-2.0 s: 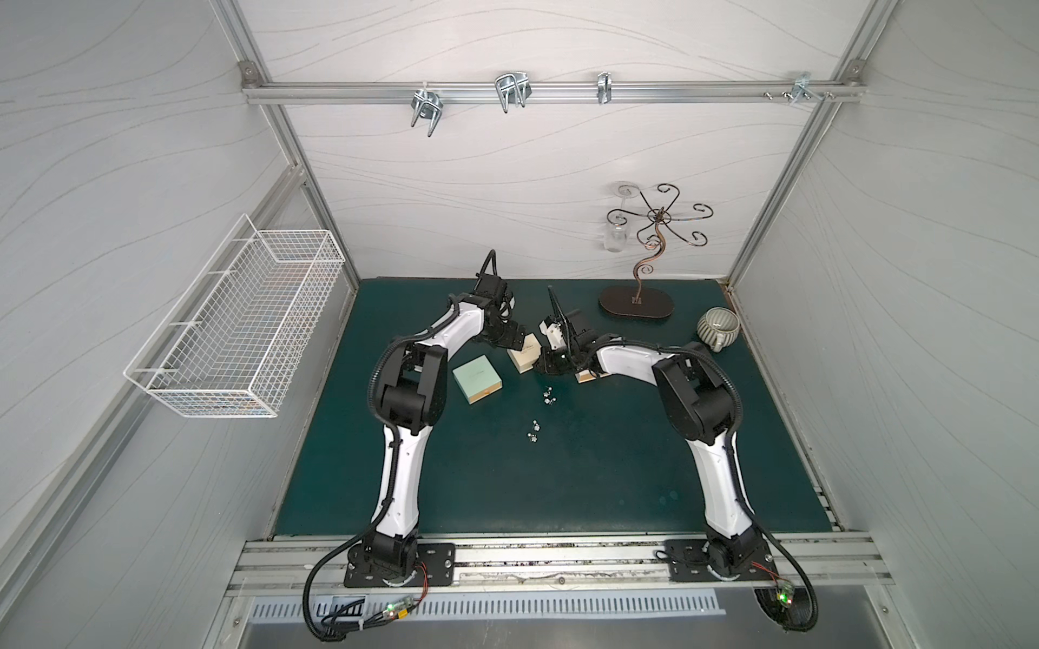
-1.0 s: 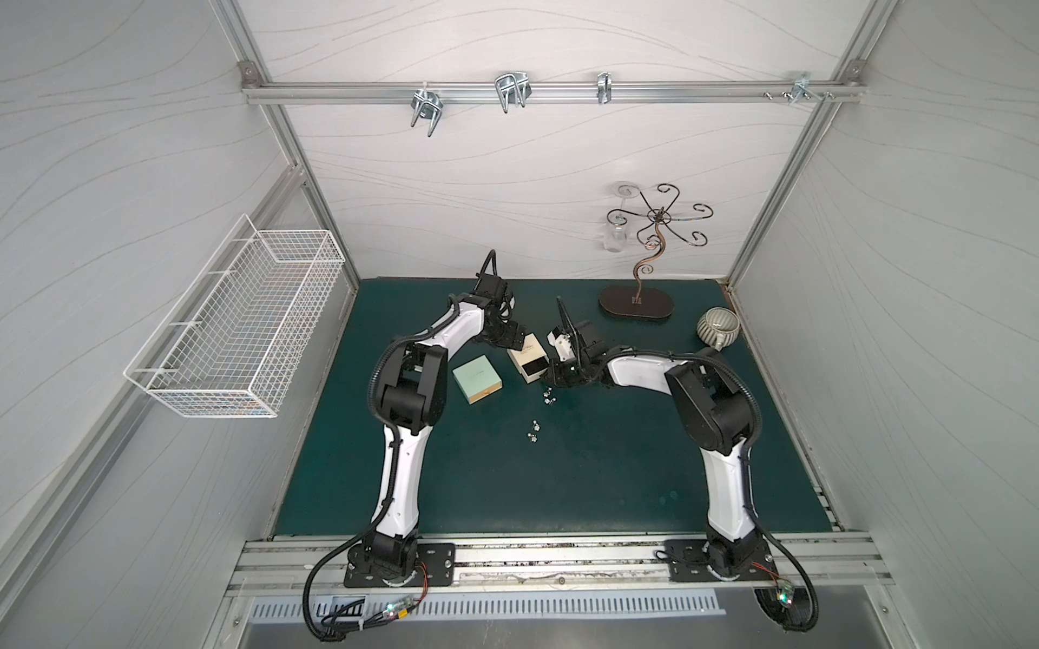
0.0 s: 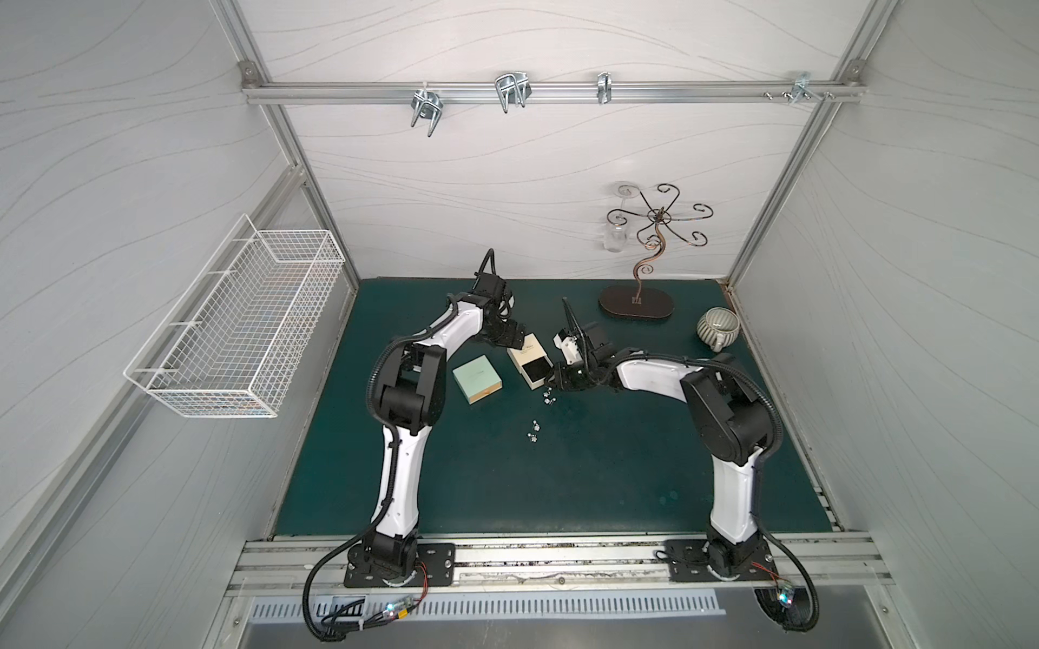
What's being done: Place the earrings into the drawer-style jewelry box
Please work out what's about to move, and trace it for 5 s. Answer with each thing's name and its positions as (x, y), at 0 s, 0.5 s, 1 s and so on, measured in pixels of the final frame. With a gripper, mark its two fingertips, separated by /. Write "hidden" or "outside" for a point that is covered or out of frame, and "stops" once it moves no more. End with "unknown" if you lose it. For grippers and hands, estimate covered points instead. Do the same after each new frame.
left gripper: (519, 347)/(524, 334) (521, 335)/(524, 321) (508, 363)/(510, 347) (501, 392)/(503, 377) (500, 400)/(502, 386) stops
right gripper: (549, 386)/(550, 381) (553, 393)/(553, 387) (552, 402)/(549, 396) stops

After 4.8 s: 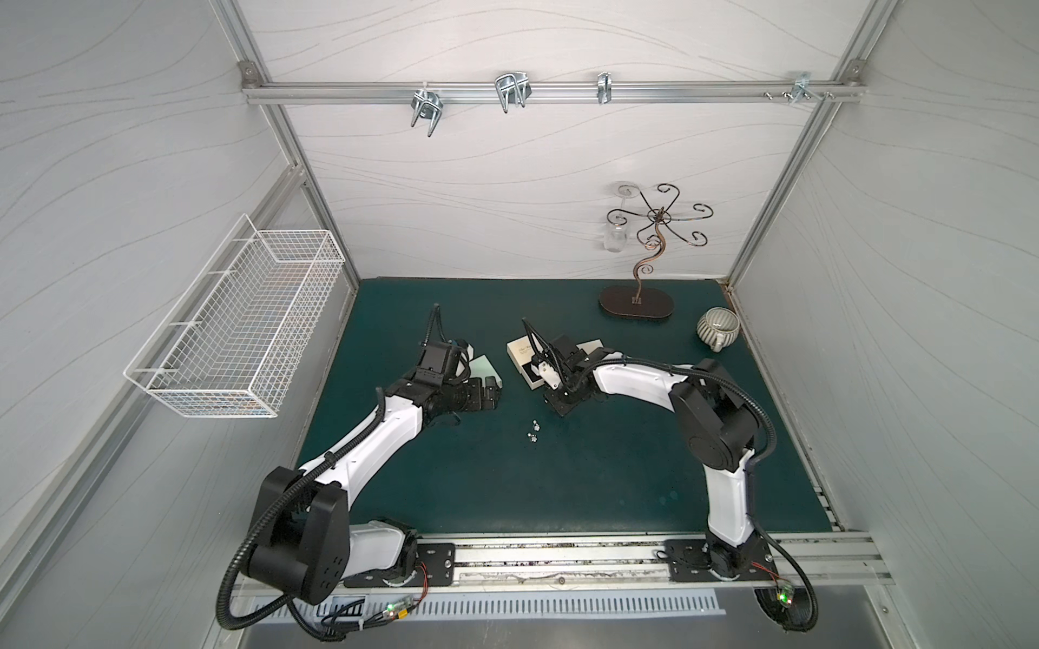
right gripper: (554, 410)/(549, 407) (547, 396)/(542, 392) (541, 381)/(536, 377) (537, 373)/(532, 370) (538, 375)/(532, 371) (545, 370)/(537, 365) (555, 380)/(549, 375) (555, 393)/(548, 388) stops

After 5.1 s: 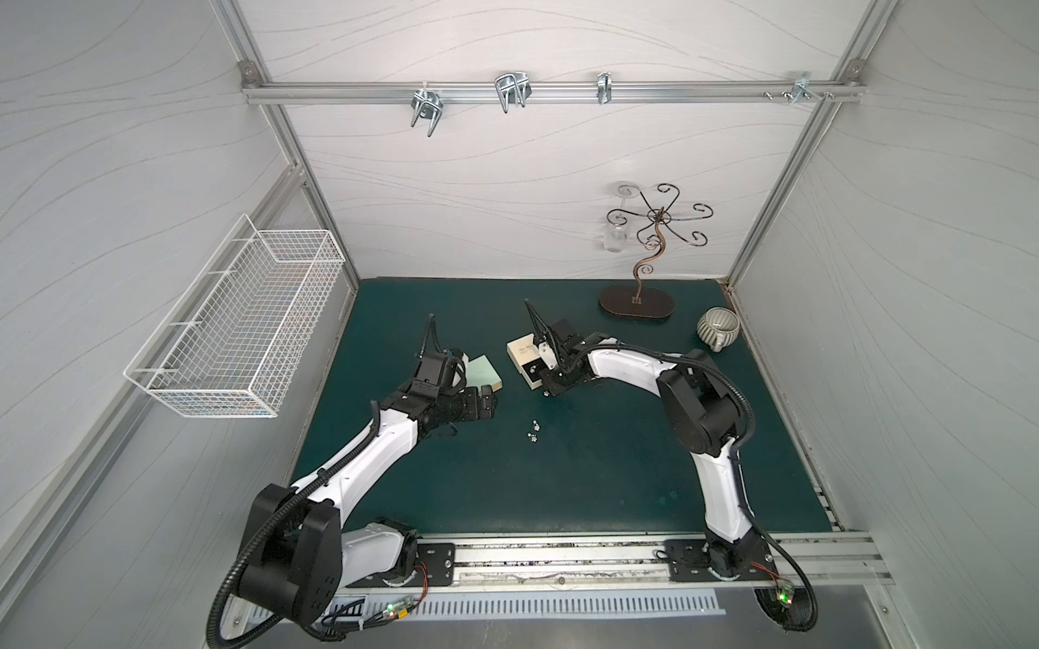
small pearl earring: (547, 391) (549, 394) (555, 388) (546, 364) (535, 367) stops
left gripper: (494, 415)/(495, 398) (494, 415)/(495, 398) (494, 415)/(495, 398) (494, 415)/(495, 398) (494, 415)/(495, 398) (494, 415)/(495, 398) (494, 413)/(495, 397) (501, 384)/(502, 368) (524, 346)/(527, 333) (538, 326)/(540, 314) (541, 327)/(544, 316)
right gripper: (547, 396)/(544, 393) (552, 397)/(548, 394) (558, 390)/(555, 387) (548, 365)/(545, 362) (540, 370)/(536, 366) (542, 369)/(536, 365) (554, 364)/(547, 360) (571, 378)/(567, 372) (568, 389)/(565, 383) (560, 394)/(558, 387) (554, 394)/(553, 387)

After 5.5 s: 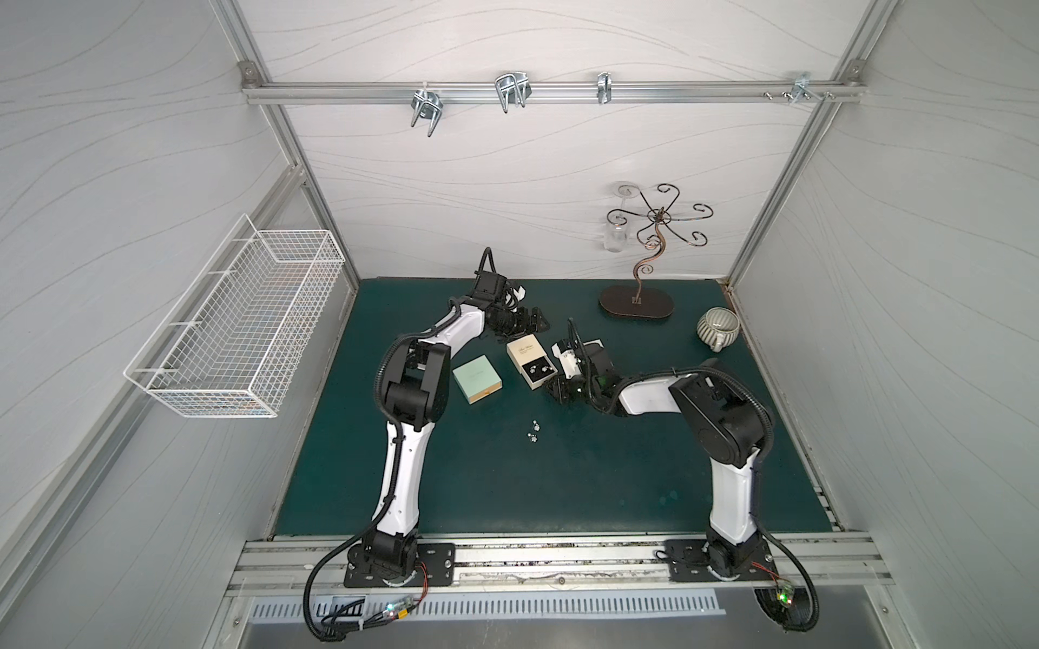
left gripper: (541, 333)/(547, 321) (541, 331)/(547, 320) (541, 331)/(547, 320) (541, 331)/(547, 320) (540, 330)/(546, 319) (539, 329)/(545, 318) (539, 327)/(543, 316) (513, 333)/(515, 320) (486, 362)/(486, 346) (482, 382)/(480, 366) (482, 383)/(481, 367)
right gripper: (549, 393)/(549, 386) (543, 387)/(543, 380) (538, 383)/(538, 377) (535, 378)/(535, 372) (532, 376)/(533, 369) (532, 375)/(532, 368) (544, 375)/(544, 368) (537, 374)/(537, 367) (511, 392)/(510, 384) (492, 403)/(490, 396) (486, 400)/(486, 393)

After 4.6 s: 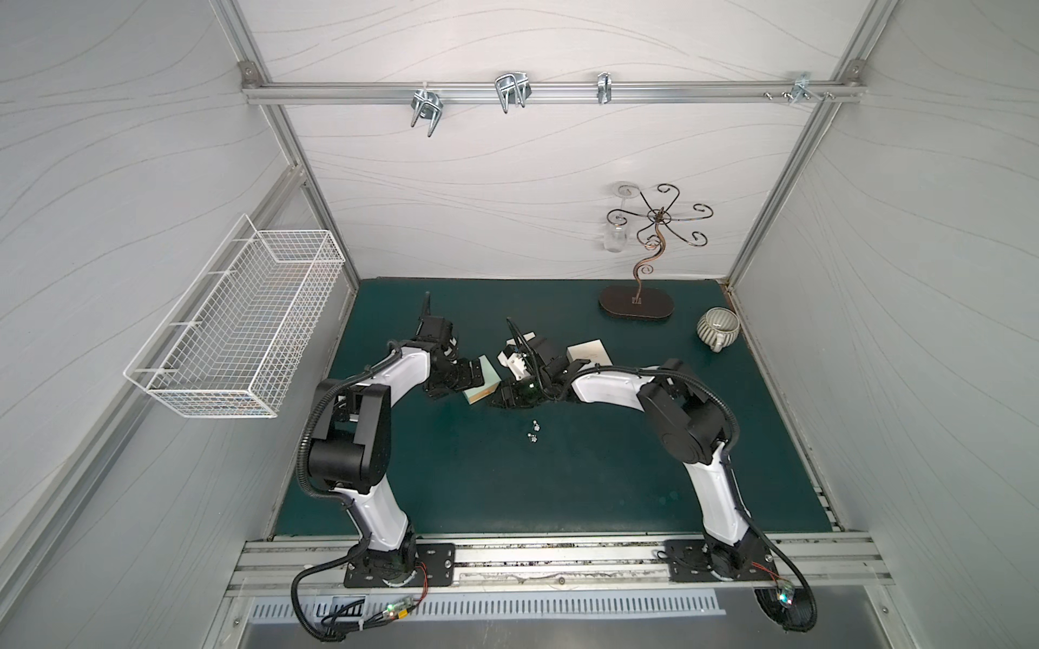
left gripper: (482, 383)/(481, 367) (482, 383)/(481, 367) (482, 383)/(481, 367) (482, 383)/(481, 367) (482, 382)/(481, 365) (482, 379)/(481, 363) (484, 372)/(482, 357) (483, 366)/(481, 352) (481, 358)/(479, 342) (479, 349)/(477, 333) (476, 401)/(471, 385)
right gripper: (490, 402)/(489, 396) (485, 399)/(485, 393) (486, 399)/(486, 394) (488, 399)/(488, 394) (493, 404)/(493, 399) (501, 413)/(501, 408) (505, 420)/(505, 415) (502, 422)/(502, 417) (502, 422)/(502, 417) (502, 422)/(502, 417) (536, 422)/(529, 417)

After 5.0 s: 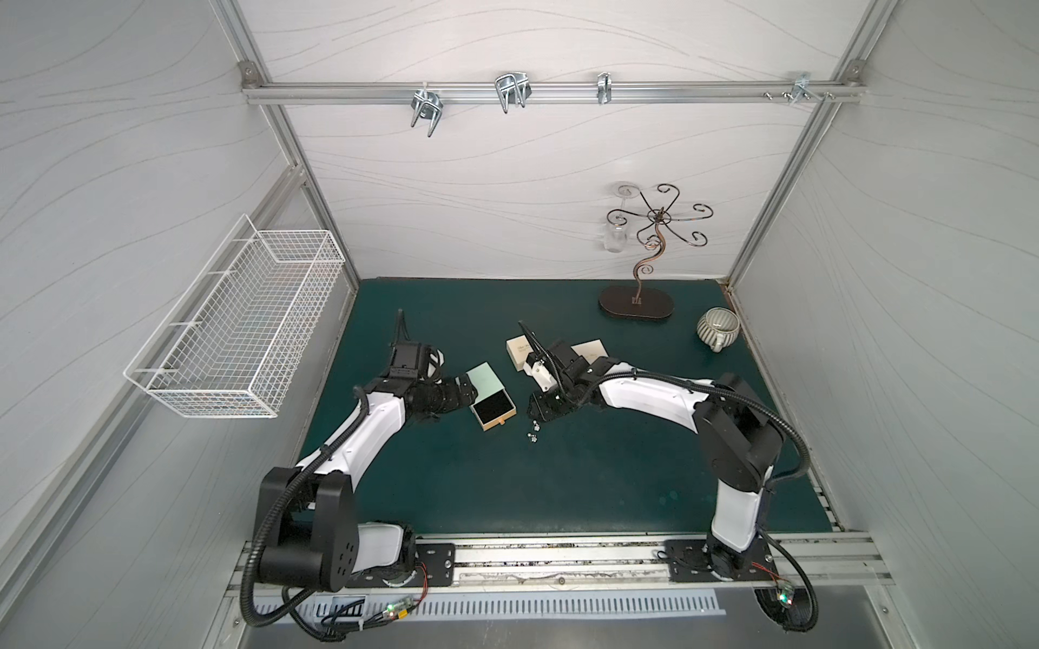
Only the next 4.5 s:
small pearl earring: (536, 425) (536, 425) (536, 425) (536, 425) (536, 425) (528, 417) (515, 402) (499, 402) stops
right gripper: (536, 422)/(529, 417) (536, 427)/(529, 422) (537, 430)/(531, 426) (536, 430)/(532, 427) (536, 429)/(533, 426) (530, 419)/(527, 416) (517, 402)/(513, 399) (503, 402)/(498, 399) (503, 402)/(497, 398) (524, 411)/(518, 407)

